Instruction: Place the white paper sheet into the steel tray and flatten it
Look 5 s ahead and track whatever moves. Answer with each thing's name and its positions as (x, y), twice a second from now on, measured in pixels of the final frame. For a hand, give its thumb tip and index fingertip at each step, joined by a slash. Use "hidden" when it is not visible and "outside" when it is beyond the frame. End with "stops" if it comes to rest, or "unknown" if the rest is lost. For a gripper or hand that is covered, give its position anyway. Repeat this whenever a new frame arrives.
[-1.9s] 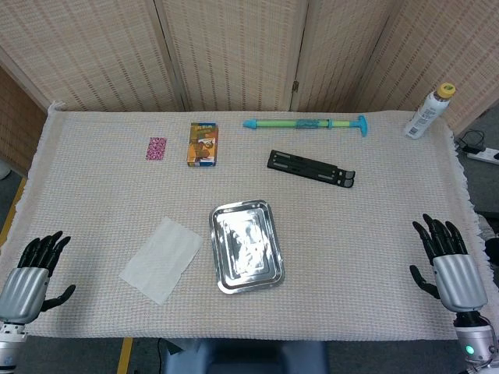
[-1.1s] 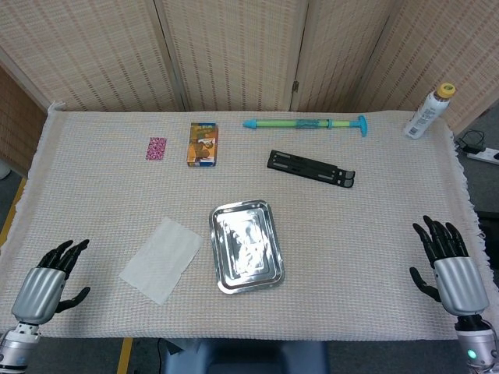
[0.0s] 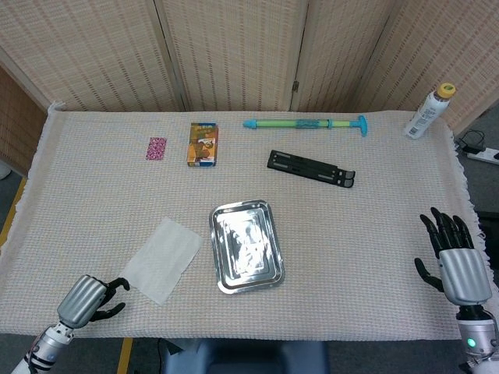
white paper sheet: (161, 260) (161, 260) (161, 260) (161, 260) (162, 258) (160, 255) (160, 240) (208, 244) (236, 256) stops
left robot hand: (123, 305)/(127, 288) (126, 302)/(133, 284) (135, 300)/(142, 282) (144, 297)/(153, 277) (146, 293)/(153, 278) (142, 288)/(149, 276) (139, 273)/(145, 259) (185, 276)/(192, 263) (215, 283)/(222, 272) (217, 287)/(223, 277) (219, 289)/(225, 279)

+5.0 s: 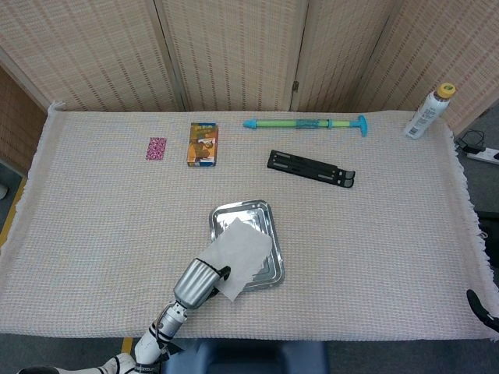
white paper sheet: (235, 258) (243, 259) (245, 264) (246, 261) (246, 258) (246, 258) (246, 258) (246, 258) (245, 257) (238, 252) (233, 248)
left robot hand: (219, 289)/(225, 279) (232, 293)/(251, 259) (238, 301)/(259, 268) (241, 301)/(262, 264) (237, 295)/(258, 263) (231, 292)/(253, 267) (234, 289)/(256, 266) (244, 280)/(264, 259) (248, 269)/(263, 251) (242, 262)/(253, 244) (241, 258)/(251, 239)

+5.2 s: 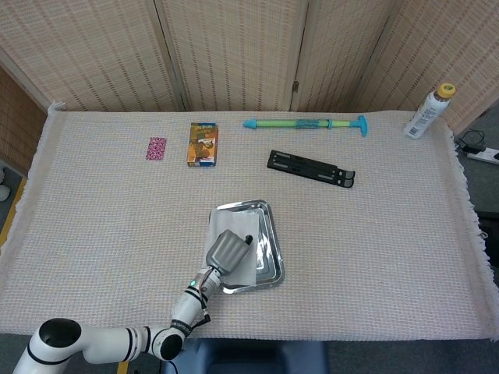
white paper sheet: (232, 247) (232, 248) (232, 248) (234, 247) (242, 247) (252, 245) (253, 245) (253, 245) (250, 246) (247, 246) (244, 247)
left robot hand: (240, 256)/(250, 237) (243, 275)/(254, 257) (235, 290)/(243, 274) (235, 291)/(243, 276) (242, 287)/(253, 272) (251, 280)/(266, 262) (248, 266)/(264, 246) (246, 246)/(261, 227) (243, 243)/(256, 225) (241, 245)/(252, 227) (239, 246)/(248, 227)

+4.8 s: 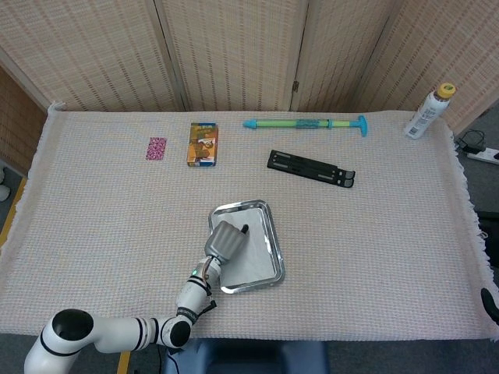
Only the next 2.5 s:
left robot hand: (237, 245)/(246, 226) (242, 248)/(253, 230) (243, 244)/(252, 226) (246, 242)/(255, 224) (249, 242)/(263, 221) (168, 243)/(185, 203)

